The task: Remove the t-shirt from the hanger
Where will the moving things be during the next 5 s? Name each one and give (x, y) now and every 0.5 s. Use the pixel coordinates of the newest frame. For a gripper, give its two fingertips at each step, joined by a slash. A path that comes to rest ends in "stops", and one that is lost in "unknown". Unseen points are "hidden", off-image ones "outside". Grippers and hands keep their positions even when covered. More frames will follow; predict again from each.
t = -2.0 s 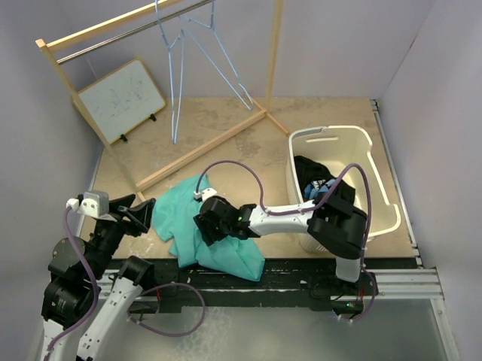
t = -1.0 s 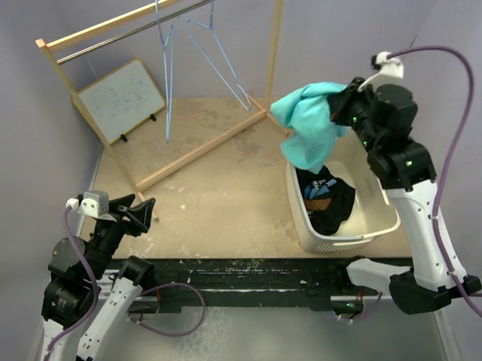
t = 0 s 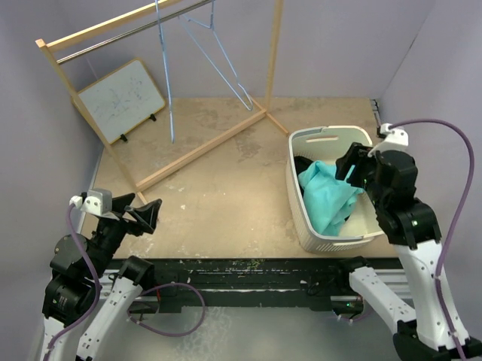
robot's right gripper: (339, 159)/(360, 163) (349, 170)/(372, 174) (354, 172)/(376, 177) stops

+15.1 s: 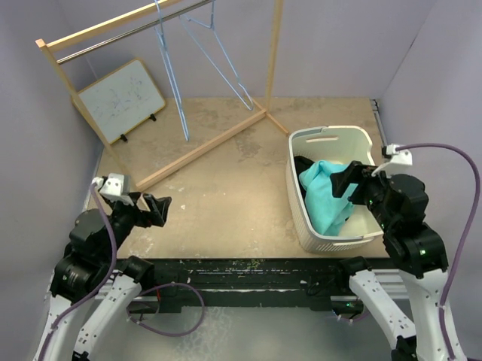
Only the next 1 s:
robot's left gripper: (141, 191)/(169, 195) (152, 189)/(180, 192) (157, 184)/(183, 189)
robot's right gripper: (332, 173)/(358, 176) (307, 173)/(332, 172) (305, 155)/(330, 155)

